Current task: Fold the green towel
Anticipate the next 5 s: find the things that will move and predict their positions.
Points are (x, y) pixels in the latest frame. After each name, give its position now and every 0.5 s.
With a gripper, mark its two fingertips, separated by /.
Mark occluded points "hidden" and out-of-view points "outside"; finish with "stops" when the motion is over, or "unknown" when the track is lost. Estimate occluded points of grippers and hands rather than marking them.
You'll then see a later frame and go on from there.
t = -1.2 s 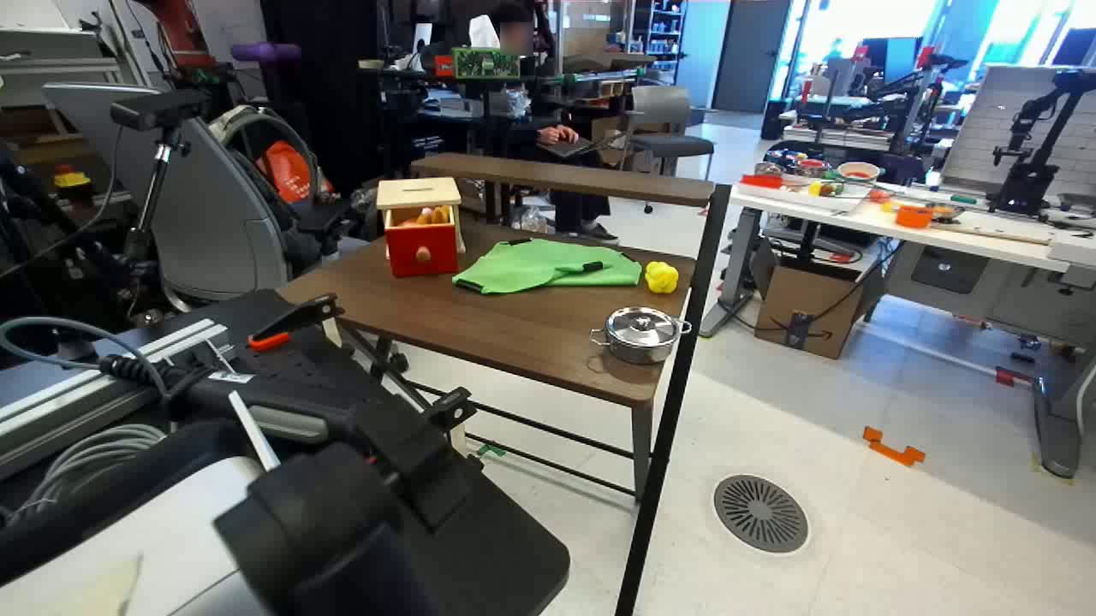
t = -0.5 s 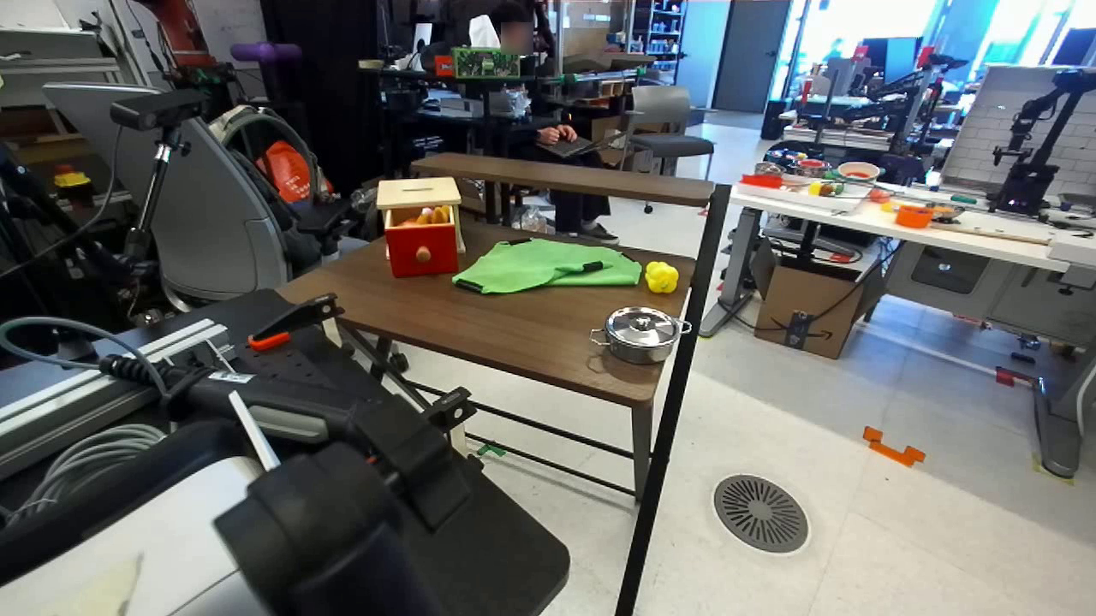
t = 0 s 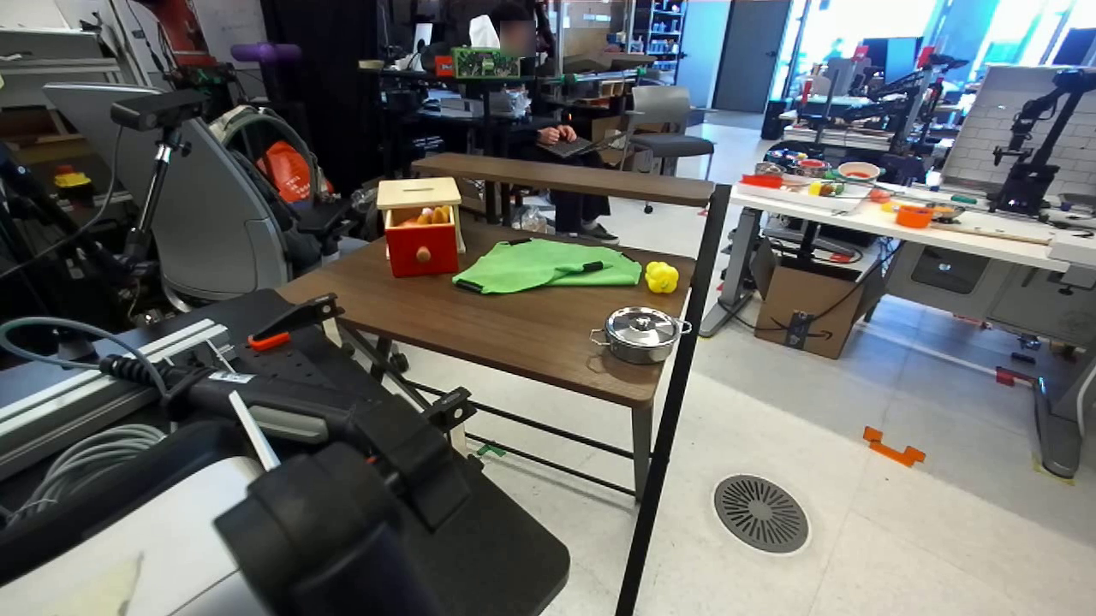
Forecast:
gripper: outside (472, 82)/(407, 74) (479, 172)/(414, 167) (499, 208)/(436, 216) (500, 211)/(437, 218) (483, 249)/(423, 253) (487, 260)/(432, 268) (493, 255)/(442, 265) (490, 270)/(437, 275) (488, 279)/(434, 285) (483, 274)/(429, 283)

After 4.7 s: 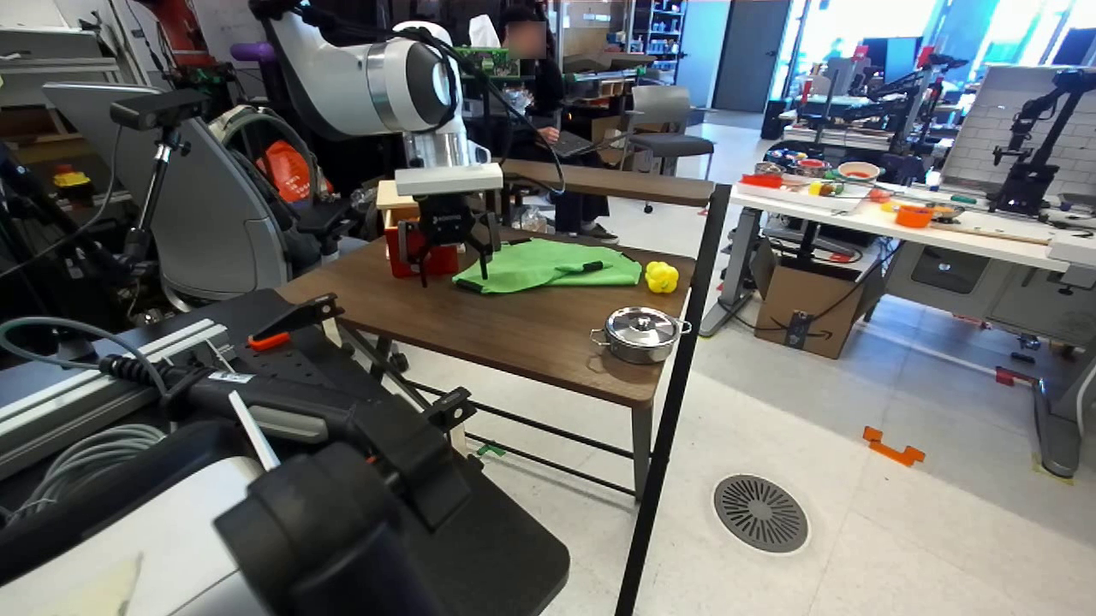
gripper: (484, 277)/(430, 284) (484, 273)/(431, 283) (483, 283)/(432, 292) (478, 290)/(455, 295) (469, 291)/(468, 292) (459, 289)/(457, 289) (459, 281)/(458, 281) (503, 273)/(501, 273) (539, 246)/(538, 246) (567, 242)/(565, 242) (588, 261)/(587, 261)

